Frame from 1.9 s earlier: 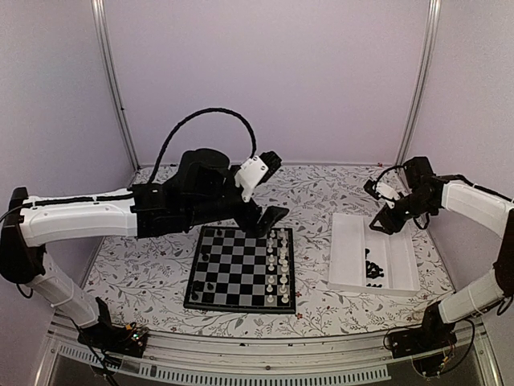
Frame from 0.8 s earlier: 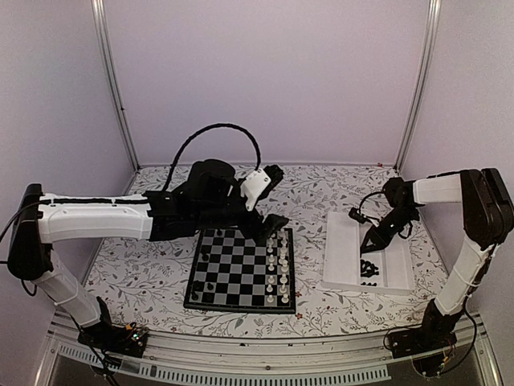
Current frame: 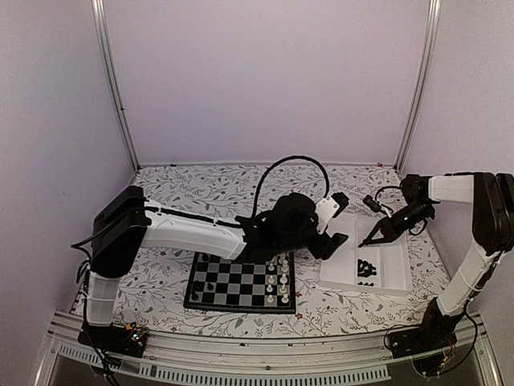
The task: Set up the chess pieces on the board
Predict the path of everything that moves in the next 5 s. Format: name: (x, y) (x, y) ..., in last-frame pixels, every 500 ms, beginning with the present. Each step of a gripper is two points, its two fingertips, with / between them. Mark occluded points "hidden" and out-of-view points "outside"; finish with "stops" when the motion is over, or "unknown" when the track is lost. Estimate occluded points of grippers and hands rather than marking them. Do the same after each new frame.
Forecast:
black chess piece: (362, 244) (361, 236) (360, 234) (360, 235) (359, 235) (357, 235) (319, 232) (240, 242) (198, 262) (199, 272) (199, 273)
robot's left gripper: (328, 219)/(345, 237) (350, 226)/(363, 241) (356, 226)/(366, 237) (353, 231)/(361, 240) (352, 231)/(359, 239) (355, 234)/(357, 235) (330, 221)/(332, 223) (210, 247)/(212, 248) (190, 270)/(192, 271) (196, 273)/(198, 275) (196, 274)/(198, 275)
robot's right gripper: (367, 242)/(368, 241) (364, 234)/(365, 234) (363, 233)/(364, 233) (363, 233)/(364, 233) (363, 233)/(364, 233) (363, 233)/(364, 233) (378, 211)/(382, 209) (378, 215)/(382, 212) stops

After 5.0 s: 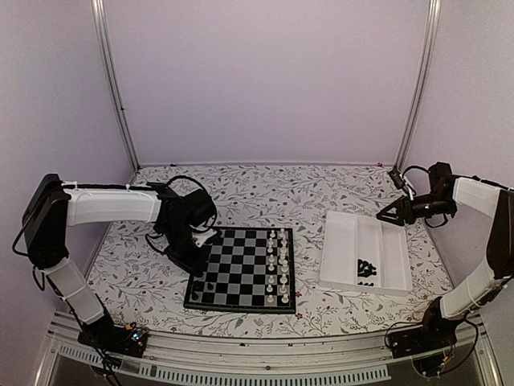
robot's left gripper: (196, 274)/(198, 275) (196, 275)/(199, 276) (182, 254)/(209, 268) (228, 176)/(249, 166) (269, 153)/(276, 126) (282, 132)/(283, 105) (254, 165)/(273, 167) (206, 161)/(236, 174) (207, 169)/(234, 183) stops
robot's right gripper: (378, 216)/(382, 213) (378, 217)/(382, 213) (377, 217)/(381, 214) (377, 217)/(381, 214) (375, 222)/(380, 219) (375, 222)/(380, 220) (382, 205)/(395, 194) (369, 212)/(384, 198) (370, 218)/(380, 200) (370, 226)/(379, 207) (375, 220)/(382, 204)

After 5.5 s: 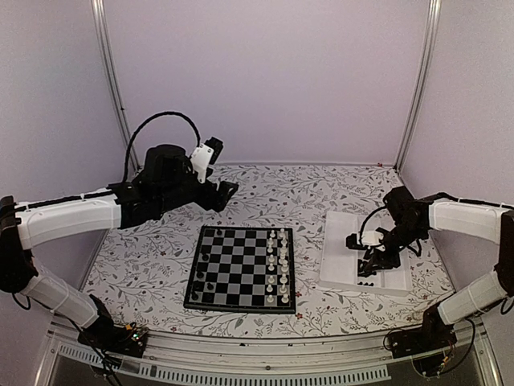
black chess piece: (361, 265) (361, 265) (361, 267) (364, 261) (358, 241) (356, 235) (356, 234) (356, 234) (334, 215) (247, 219) (205, 228)
black chess piece: (365, 264) (365, 264) (365, 264) (369, 259) (368, 231) (368, 226) stops
robot's left gripper: (211, 172)/(236, 187) (214, 175)/(239, 190) (217, 177)/(241, 192) (222, 179)/(244, 194) (287, 209)/(303, 223) (341, 216)/(355, 234) (348, 224)/(357, 237) (354, 228)/(358, 234) (341, 223)/(343, 226) (241, 212)/(243, 214) (204, 224)/(206, 225)
robot's right gripper: (367, 269)/(366, 258) (366, 270)/(366, 261) (366, 267)/(365, 264) (369, 261)/(369, 258) (362, 244)/(363, 241) (358, 238)/(358, 236) (358, 238)/(358, 236) (358, 238)/(358, 236) (359, 246)/(362, 234) (364, 242)/(370, 228) (364, 242)/(371, 228)

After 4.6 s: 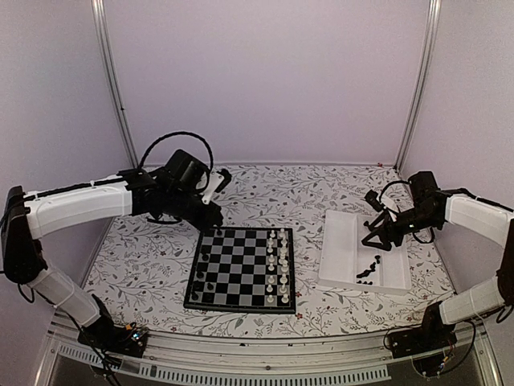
black chess piece: (218, 223) (204, 231) (205, 244) stops
black chess piece: (368, 226) (368, 226) (368, 226) (368, 226) (368, 226) (368, 226) (368, 226) (368, 226) (366, 227) (355, 225) (341, 230)
robot's left gripper: (219, 219)/(221, 220) (203, 228)/(205, 229) (205, 239)/(207, 240) (205, 243)/(207, 244) (204, 243)/(210, 246) (199, 223)/(207, 226) (249, 180)/(256, 186) (248, 206)/(255, 211) (249, 205)/(256, 211) (262, 211)/(268, 214) (304, 227)/(311, 226)
robot's right gripper: (364, 242)/(370, 228) (364, 242)/(371, 228) (364, 243)/(371, 229) (364, 243)/(370, 230) (364, 244)/(370, 230) (365, 237)/(372, 223) (369, 222)/(375, 214) (369, 226)/(375, 220) (369, 230)/(371, 228) (370, 229)/(372, 227) (340, 234)/(340, 232)

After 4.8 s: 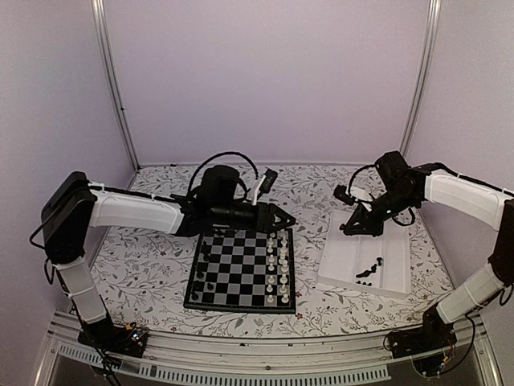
black chess piece: (344, 228) (336, 235) (334, 237) (336, 233) (335, 210) (335, 189) (340, 190) (343, 191) (325, 184) (276, 221) (251, 252)
robot's left gripper: (287, 221)/(295, 222) (323, 228)/(329, 227) (330, 235)/(336, 234) (333, 237)/(335, 237) (318, 212)/(319, 212) (328, 190)/(329, 190) (335, 190)/(336, 190) (338, 193)/(339, 193) (318, 188)/(324, 189) (188, 148)/(203, 149) (156, 149)/(173, 149)
robot's right gripper: (346, 231)/(347, 229) (336, 241)/(336, 239) (336, 242)/(336, 239) (337, 244)/(337, 235) (354, 177)/(356, 164) (352, 200)/(344, 197) (349, 196)/(342, 193) (346, 194)/(343, 193) (335, 179)/(335, 178) (274, 217)/(274, 214) (247, 261)/(246, 258)

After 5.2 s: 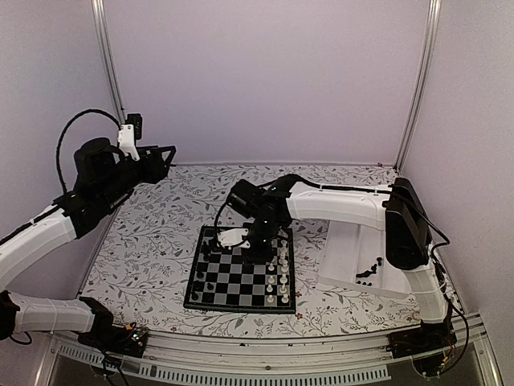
black chess piece: (247, 259) (248, 264) (248, 264) (248, 264) (248, 264) (243, 261) (223, 256) (203, 259) (202, 263) stops
robot's left gripper: (158, 149)/(174, 149) (173, 156)/(189, 158) (219, 216)/(232, 225) (237, 247)/(249, 259) (247, 255)/(254, 263) (247, 261)/(250, 264) (220, 243)/(222, 245) (199, 254)/(202, 255) (200, 258)/(202, 259) (199, 260)/(202, 261) (196, 260)/(206, 265)
robot's right gripper: (247, 264)/(246, 261) (248, 272)/(247, 258) (332, 222)/(335, 208) (348, 226)/(354, 209) (347, 227)/(352, 210) (347, 228)/(352, 212) (346, 229)/(351, 212) (346, 230)/(351, 213) stops

